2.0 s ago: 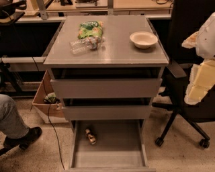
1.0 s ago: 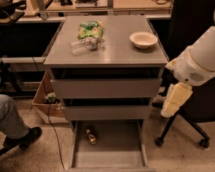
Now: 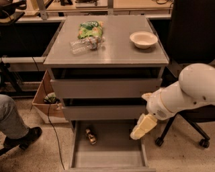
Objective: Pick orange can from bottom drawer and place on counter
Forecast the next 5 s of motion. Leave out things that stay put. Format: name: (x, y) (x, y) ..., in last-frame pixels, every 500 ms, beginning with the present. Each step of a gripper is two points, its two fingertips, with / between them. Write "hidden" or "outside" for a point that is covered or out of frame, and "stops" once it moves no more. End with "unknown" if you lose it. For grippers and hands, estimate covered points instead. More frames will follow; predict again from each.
robot gripper: (133, 137)/(142, 96) (123, 144)/(135, 105) (115, 148)/(128, 112) (111, 148)/(125, 113) (102, 147)/(119, 117) (94, 145)/(111, 118) (89, 146)/(106, 121) (90, 147)/(107, 122) (91, 148)/(107, 125) (92, 149)/(109, 128) (93, 150)/(110, 131)

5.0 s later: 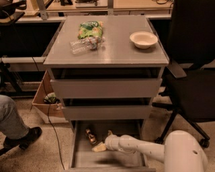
crushed orange can: (91, 136) (91, 136) (91, 136) (91, 135) (91, 133) (93, 135) (100, 136) (107, 138) (110, 138) stops
robot gripper: (93, 150)/(110, 131) (91, 149)/(106, 132) (88, 147)/(102, 131) (87, 143)/(99, 131) (89, 137)/(97, 131) (91, 141)/(100, 134) (99, 143)/(109, 136) (106, 145)/(116, 138) (109, 145)/(119, 137) (108, 145)/(119, 137) (109, 143)/(120, 135)

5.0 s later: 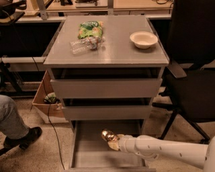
crushed orange can: (111, 136) (109, 132) (109, 124) (109, 115) (107, 111) (104, 102) (99, 86) (99, 64) (100, 41) (104, 38) (108, 42)
robot gripper: (109, 143)/(120, 135) (108, 139)/(119, 130) (108, 132)/(119, 121) (107, 124)/(120, 113) (106, 119)/(118, 108) (103, 111)/(116, 98) (99, 95)/(113, 81) (98, 74)/(113, 59) (99, 52)/(115, 37) (102, 48)/(117, 34) (107, 51)/(121, 40)

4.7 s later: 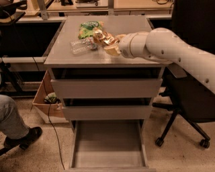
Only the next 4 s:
crushed orange can: (106, 39) (109, 44) (110, 45) (110, 45) (112, 44) stops
robot gripper: (105, 49)/(119, 36) (108, 52)/(122, 41) (108, 54)/(122, 43) (107, 55)/(123, 42) (104, 58)/(125, 40) (105, 62)/(128, 37) (112, 64)/(136, 33) (122, 63)/(147, 29) (132, 61)/(159, 27)

